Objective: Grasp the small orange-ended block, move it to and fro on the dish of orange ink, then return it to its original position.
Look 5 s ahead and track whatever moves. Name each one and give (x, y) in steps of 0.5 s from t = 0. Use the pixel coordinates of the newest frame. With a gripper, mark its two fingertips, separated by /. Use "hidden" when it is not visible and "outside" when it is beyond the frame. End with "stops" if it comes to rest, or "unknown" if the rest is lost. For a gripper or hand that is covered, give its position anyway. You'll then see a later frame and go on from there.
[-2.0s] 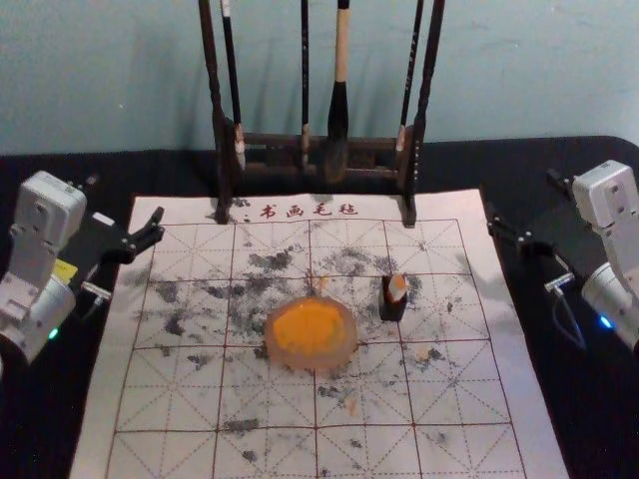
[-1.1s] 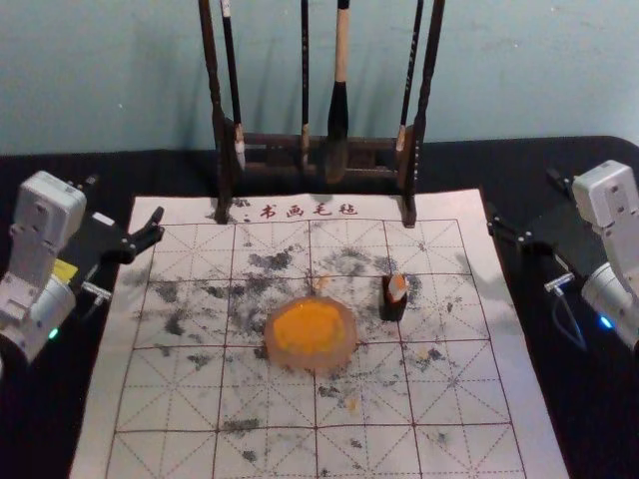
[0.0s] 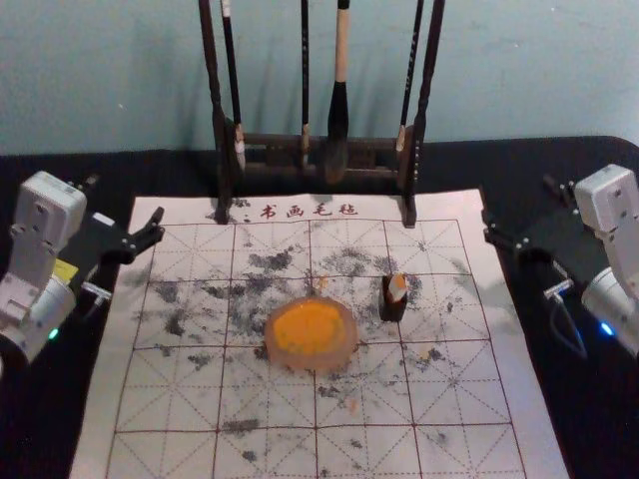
orange ink stick: (395, 292) (395, 292) (395, 292) (395, 292) (395, 292) (395, 292) (396, 292) (400, 290) (403, 272) (401, 245) (352, 251)
robot's right gripper: (486, 210)/(544, 177) (436, 298)/(485, 259) (386, 315)/(434, 275) (366, 291)/(417, 255) (367, 288)/(418, 252) (370, 284)/(412, 255) (384, 276)/(401, 264) (390, 273)/(397, 268) (394, 252)/(402, 247) (398, 216)/(406, 210) (333, 231)/(339, 224)

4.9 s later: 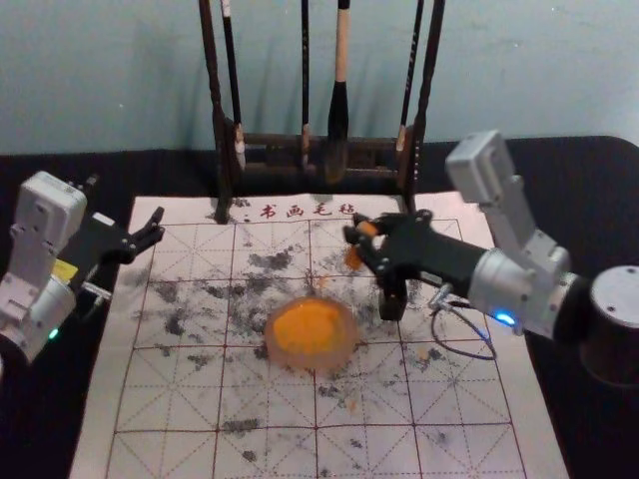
orange ink stick: (359, 245) (321, 273) (313, 286) (312, 294) (315, 299) (319, 306) (322, 313) (322, 320) (310, 324) (299, 318) (301, 300)
robot's right gripper: (347, 226)/(353, 219) (306, 255)/(311, 247) (296, 270)/(301, 263) (294, 276)/(299, 269) (300, 281)/(305, 274) (308, 284)/(313, 276) (313, 292)/(318, 284) (306, 304)/(311, 296) (293, 310)/(298, 302) (281, 305)/(286, 297) (285, 283)/(290, 275)

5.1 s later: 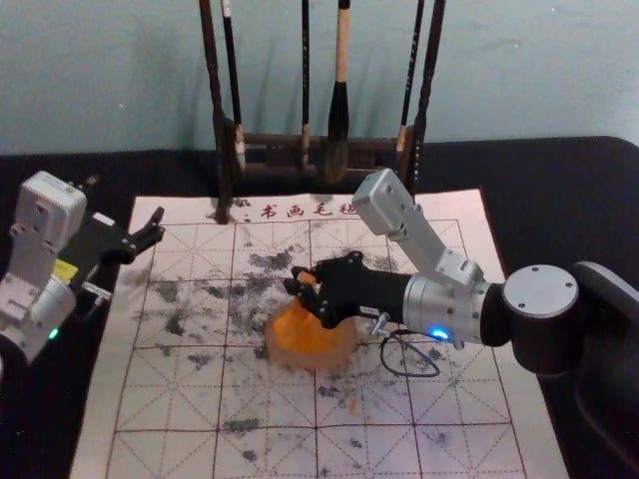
orange ink stick: (303, 295) (323, 294) (331, 312) (321, 327) (307, 321) (298, 314) (307, 299) (314, 298) (322, 298) (329, 303) (329, 314)
robot's right gripper: (288, 279)/(293, 272) (308, 277)/(313, 269) (319, 298)/(323, 290) (304, 314)/(309, 306) (286, 311)/(291, 303) (281, 299)/(285, 291) (292, 284)/(297, 276) (301, 279)/(306, 272) (309, 280)/(314, 273) (316, 284)/(321, 276) (315, 299)/(320, 291)

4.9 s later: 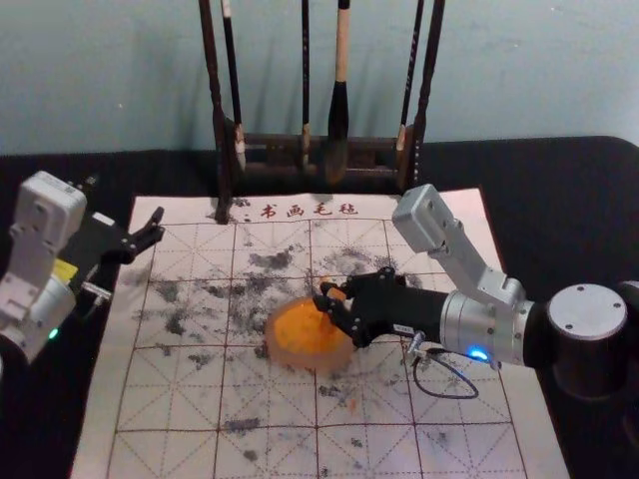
orange ink stick: (332, 312) (316, 321) (304, 319) (302, 307) (317, 299) (328, 301) (326, 312) (320, 311) (315, 302) (310, 293) (340, 272)
robot's right gripper: (317, 296)/(322, 288) (301, 304)/(306, 296) (288, 302)/(293, 294) (287, 289)/(292, 281) (302, 279)/(307, 272) (317, 282)/(323, 275) (315, 296)/(320, 288) (295, 305)/(301, 297) (287, 293)/(292, 285) (297, 276)/(302, 269) (301, 269)/(307, 262)

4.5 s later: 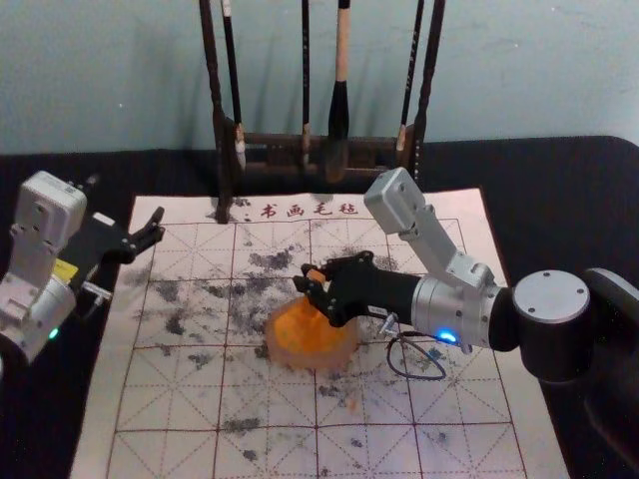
orange ink stick: (310, 293) (340, 272) (370, 250) (400, 247) (410, 265) (405, 268) (401, 270) (400, 275) (399, 280) (398, 285) (398, 288)
robot's right gripper: (297, 276)/(302, 269) (301, 269)/(307, 262) (337, 228)/(342, 221) (392, 231)/(399, 224) (399, 245)/(406, 239) (395, 248)/(402, 242) (390, 249)/(397, 243) (392, 252)/(398, 247) (392, 259)/(399, 253) (388, 268)/(395, 263) (389, 270)/(396, 265)

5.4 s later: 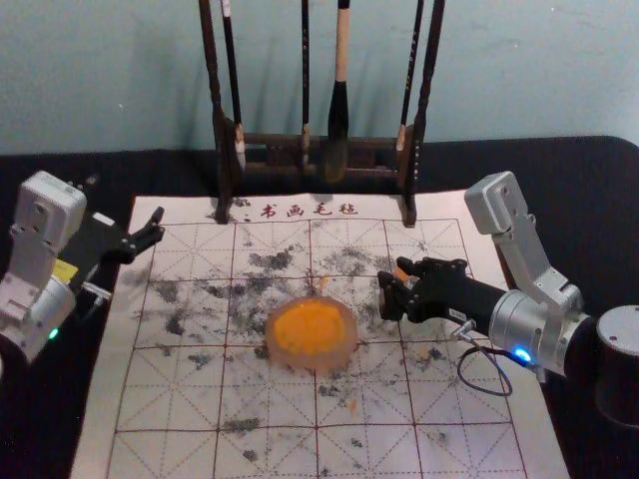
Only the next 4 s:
robot's right gripper: (384, 272)/(398, 261) (371, 280)/(408, 252) (367, 269)/(413, 234) (428, 202)/(487, 176) (438, 231)/(497, 206) stops

